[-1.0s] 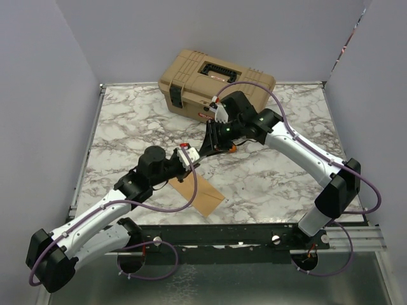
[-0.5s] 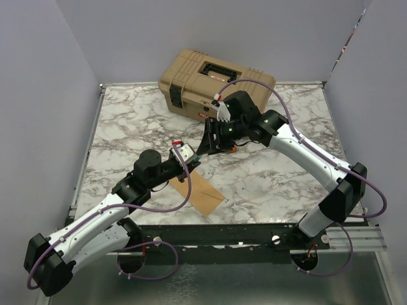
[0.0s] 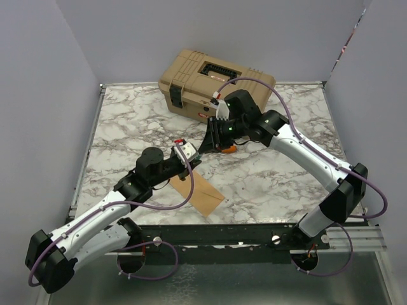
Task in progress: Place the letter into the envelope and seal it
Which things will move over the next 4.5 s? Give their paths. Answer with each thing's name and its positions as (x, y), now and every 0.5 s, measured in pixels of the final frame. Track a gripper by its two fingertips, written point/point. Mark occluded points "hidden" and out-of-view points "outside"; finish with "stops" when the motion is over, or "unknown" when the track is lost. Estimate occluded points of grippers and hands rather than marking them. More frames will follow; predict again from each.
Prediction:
green and white glue stick: (200, 156) hidden hidden hidden (207, 154) (208, 155) hidden hidden (214, 164) (222, 160)
robot's left gripper: (200, 157)/(201, 160) (204, 155)/(205, 158) (208, 155)/(209, 158) (207, 161)/(208, 164) (207, 157)/(208, 160) (209, 159)/(211, 161) (199, 164)/(201, 163) (200, 166)/(202, 164) (198, 161)/(206, 158) (177, 136)/(200, 130)
robot's right gripper: (200, 151)/(203, 151) (204, 153)/(207, 153) (208, 155)/(210, 155) (210, 159)/(213, 159) (210, 140)/(221, 143) (223, 137)/(234, 143) (228, 143)/(239, 149) (232, 144)/(244, 150) (234, 145)/(246, 151) (253, 132)/(268, 138)

